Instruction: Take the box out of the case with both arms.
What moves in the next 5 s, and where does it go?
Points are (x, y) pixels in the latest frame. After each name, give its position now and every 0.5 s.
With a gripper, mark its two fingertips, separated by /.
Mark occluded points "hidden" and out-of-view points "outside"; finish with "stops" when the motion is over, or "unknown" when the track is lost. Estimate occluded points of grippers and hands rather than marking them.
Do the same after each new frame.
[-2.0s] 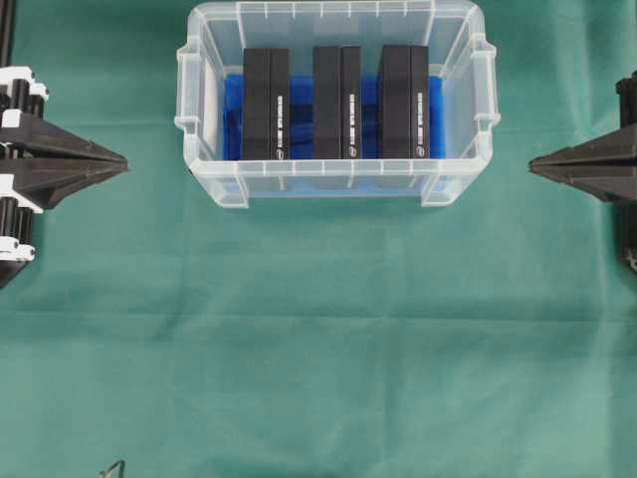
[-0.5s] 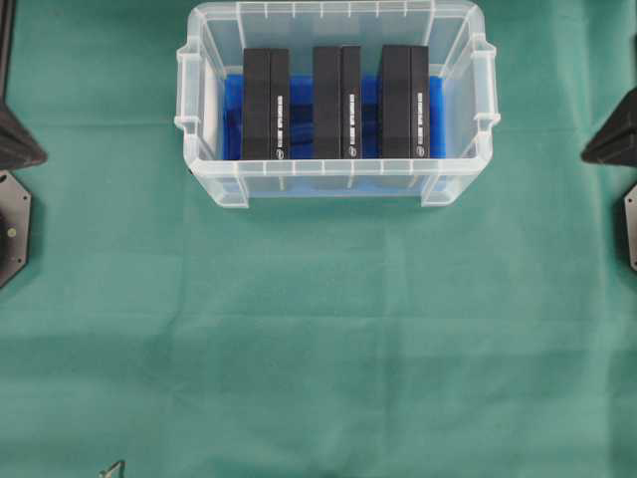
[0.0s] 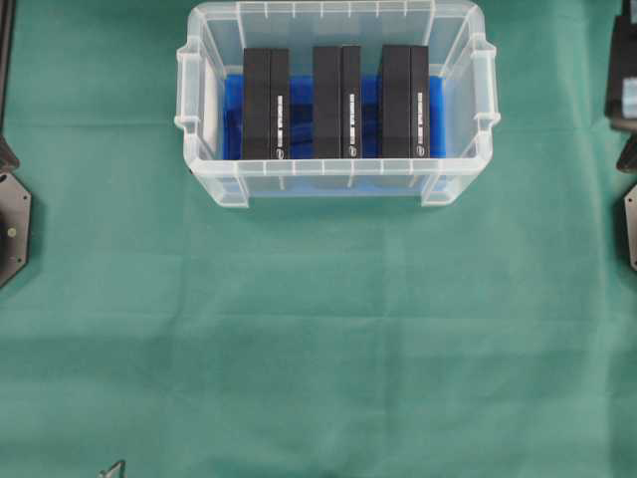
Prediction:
robot's left gripper: (12, 162)/(13, 169) outside outside (5, 80)/(11, 80) outside/(43, 78) outside/(57, 78) outside/(61, 81) (46, 75)/(129, 79) (152, 64)/(233, 68) (223, 52)/(302, 57) (232, 54)/(310, 59)
robot's right gripper: (629, 171)/(629, 170) (630, 165)/(632, 164) (631, 155)/(633, 155) (628, 52)/(629, 52) (616, 60)/outside (582, 54)/outside (577, 64)/outside (495, 60)/(572, 63) (403, 60)/(479, 58) (376, 54)/(452, 53) (375, 55)/(451, 53)

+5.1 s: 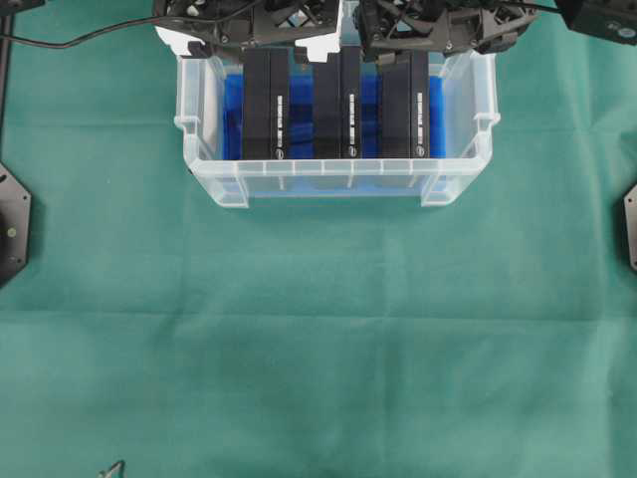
robot's left gripper: (232, 54)/(310, 59) (229, 56)/(308, 62) (229, 55)/(308, 61) (230, 55)/(308, 61) (228, 55)/(306, 61) (226, 69)/(301, 75) (227, 90)/(296, 98) (228, 100)/(295, 106) (228, 106)/(294, 111) (230, 109)/(289, 115) (234, 110)/(283, 115)
robot's right gripper: (375, 55)/(451, 53) (375, 55)/(451, 53) (375, 55)/(450, 53) (374, 57)/(450, 55) (374, 59)/(449, 56) (370, 67)/(444, 63) (367, 85)/(437, 80) (372, 92)/(440, 86) (371, 99)/(438, 93) (377, 102)/(443, 99) (394, 106)/(442, 107)

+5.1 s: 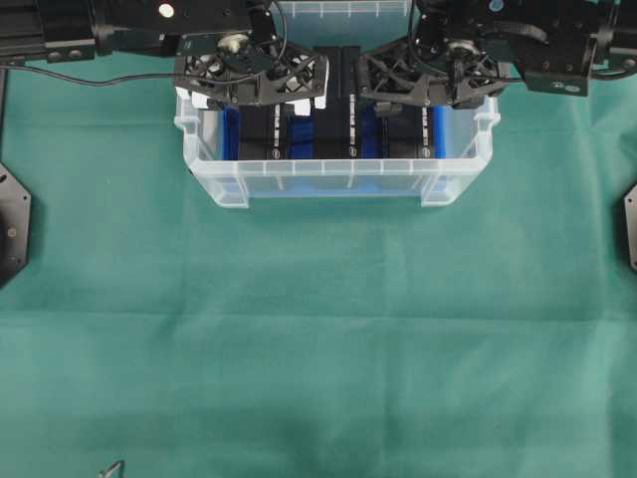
black cardboard box: (265, 109) (267, 107) (268, 90) (257, 66) (258, 42) (259, 44) (259, 48) (259, 49) (261, 56) (267, 96) (273, 136)
black cardboard box: (407, 107) (409, 105) (411, 89) (412, 63) (433, 49) (435, 54) (435, 62) (433, 65) (433, 72) (435, 105) (437, 138)
robot's left gripper: (234, 110)/(283, 115) (238, 107)/(288, 112) (254, 68)/(309, 72) (220, 21)/(285, 24) outside outside outside outside outside outside (230, 23)/(302, 27)
robot's right gripper: (394, 105)/(442, 107) (392, 102)/(441, 104) (397, 53)/(451, 56) (393, 13)/(453, 18) outside outside (412, 2)/(480, 4) (409, 7)/(476, 9) (409, 8)/(476, 9) (408, 8)/(476, 10) (406, 48)/(474, 45)

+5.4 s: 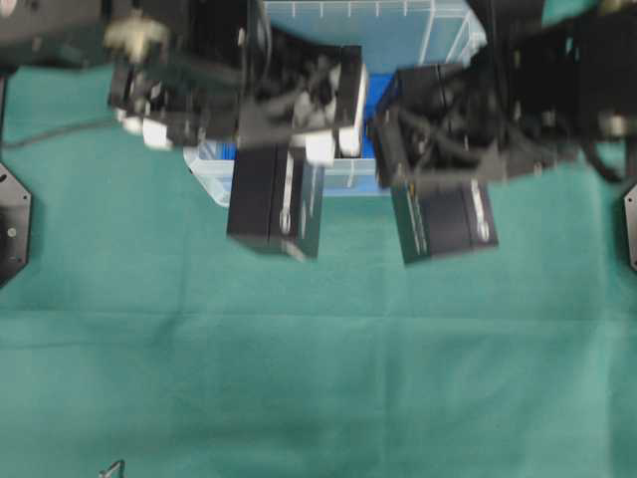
black cardboard box: (278, 168) (264, 247) (255, 291) (254, 284) (254, 280) (256, 281) (262, 293) (265, 310) (260, 316) (257, 324) (262, 331)
black cardboard box: (439, 164) (436, 245) (434, 291) (433, 286) (430, 287) (434, 287) (424, 302) (408, 321) stops
robot's left gripper: (237, 128)/(311, 135) (211, 256)/(288, 267) (211, 273)/(288, 285) (209, 261)/(286, 272) (210, 258)/(287, 270) (210, 257)/(287, 269) (235, 278)/(303, 288) (214, 303)/(273, 306) (223, 312)/(276, 315) (229, 317)/(280, 322) (229, 329)/(277, 332)
robot's right gripper: (411, 147)/(481, 140) (414, 268)/(485, 258) (410, 282)/(481, 271) (407, 275)/(478, 265) (403, 277)/(474, 267) (404, 277)/(475, 267) (399, 294)/(463, 282) (381, 320)/(435, 311) (390, 321)/(439, 315) (387, 318)/(439, 313) (377, 319)/(444, 313)

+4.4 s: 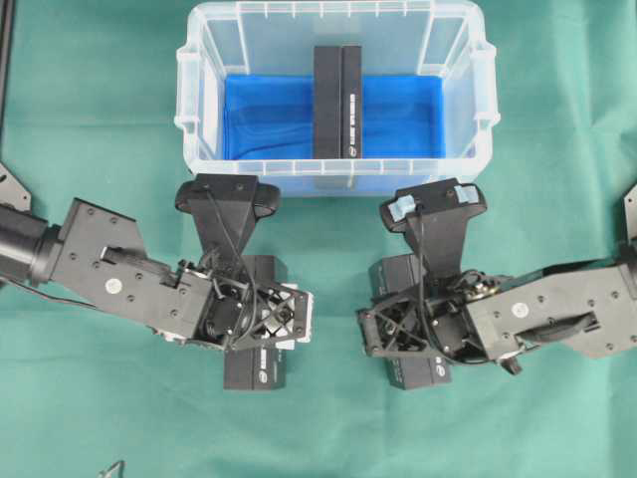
black cardboard box: (256, 322) (261, 331) (265, 332) stops
robot's left gripper: (224, 315)/(276, 319) (229, 328)/(277, 332) (223, 330)/(284, 334) (215, 302)/(283, 307) (216, 249)/(294, 260) (198, 229)/(283, 243) (196, 225)/(280, 239) (126, 221)/(211, 236) (42, 215)/(126, 224) outside/(64, 205) outside/(65, 205)
robot's right gripper: (389, 319)/(438, 314) (377, 319)/(444, 312) (377, 322)/(444, 314) (372, 315)/(442, 306) (379, 275)/(458, 261) (386, 252)/(474, 235) (385, 245)/(473, 228) (468, 244)/(560, 221) (549, 225)/(635, 204) (615, 200)/outside (601, 205)/outside

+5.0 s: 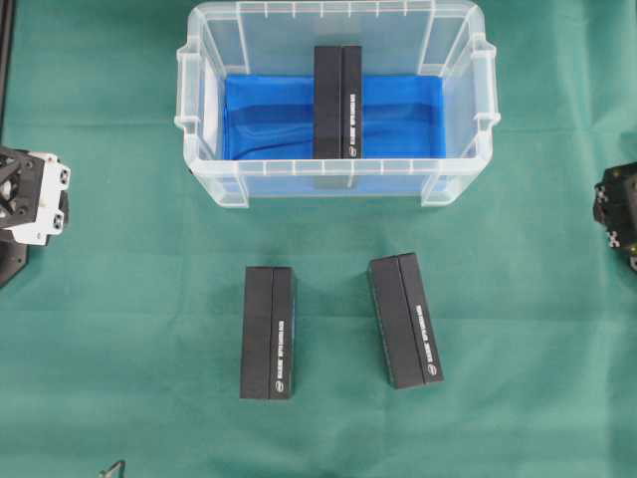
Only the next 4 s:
robot's left gripper: outside/(65, 205) outside/(65, 199) outside/(77, 132) (28, 41)/(107, 47) (44, 21)/(121, 28) stops
robot's right gripper: (601, 205)/outside (601, 203)/outside (606, 120)/outside (613, 22)/outside (586, 11)/outside stops

